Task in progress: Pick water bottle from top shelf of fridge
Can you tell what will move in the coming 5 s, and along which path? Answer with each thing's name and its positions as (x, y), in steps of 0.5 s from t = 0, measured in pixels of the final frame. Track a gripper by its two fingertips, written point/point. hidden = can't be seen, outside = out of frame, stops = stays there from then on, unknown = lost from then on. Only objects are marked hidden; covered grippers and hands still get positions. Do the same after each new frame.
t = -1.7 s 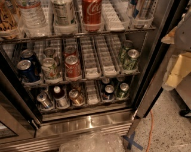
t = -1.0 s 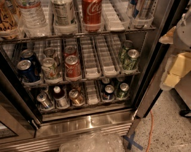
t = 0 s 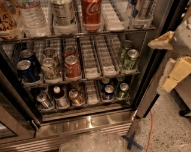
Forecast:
robot gripper: (148, 44)/(159, 93) (132, 50)/(157, 101) (123, 50)/(152, 103) (119, 49)/(144, 103) (117, 50)/(134, 107) (115, 49)/(133, 107) (103, 46)/(117, 104) (88, 40)/(95, 97) (79, 38)/(78, 94) (71, 38)/(61, 95) (68, 37)/(53, 94)

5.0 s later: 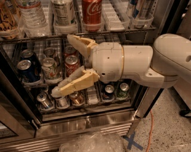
robot gripper: (68, 37)/(53, 94) (68, 28)/(40, 85) (67, 24)/(33, 79) (64, 22)/(28, 74) (60, 21)/(20, 67) (55, 19)/(20, 58) (50, 21)/(20, 51) (48, 21)/(21, 47) (50, 18)/(22, 42) (49, 18)/(21, 40) (47, 16)/(17, 38)

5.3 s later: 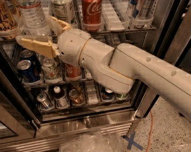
robot gripper: (47, 16)/(16, 38) (46, 13)/(15, 34) (44, 11)/(12, 31) (43, 10)/(13, 27) (41, 9)/(15, 23) (46, 8)/(10, 27) (49, 5)/(2, 31) (44, 4)/(7, 23) (40, 3)/(9, 18) (38, 5)/(7, 21) (38, 5)/(7, 22)

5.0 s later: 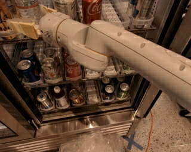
clear plastic water bottle: (30, 14) (29, 13) (28, 12) (28, 11) (29, 11) (29, 10) (29, 10) (29, 8) (30, 7) (28, 6) (27, 6)
robot gripper: (38, 5)/(7, 22) (36, 4)/(5, 21) (35, 4)/(4, 19) (32, 4)/(12, 14) (31, 5)/(14, 14) (31, 5)/(14, 14) (32, 4)/(14, 14) (34, 1)/(14, 11) (37, 0)/(15, 10) (35, 0)/(12, 10) (34, 0)/(10, 10)

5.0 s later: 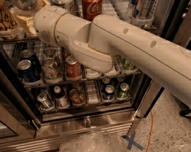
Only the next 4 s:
clear plastic water bottle: (27, 6) (22, 8) (16, 9) (16, 14) (15, 15) (19, 18) (27, 22) (35, 28) (42, 34)
robot gripper: (34, 0)/(10, 10) (29, 1)/(5, 15) (24, 2)/(0, 18) (25, 12)/(1, 27) (24, 16)/(0, 30) (27, 20)/(3, 33) (36, 26)/(11, 37) (44, 32)/(17, 43) (51, 39)/(24, 48)

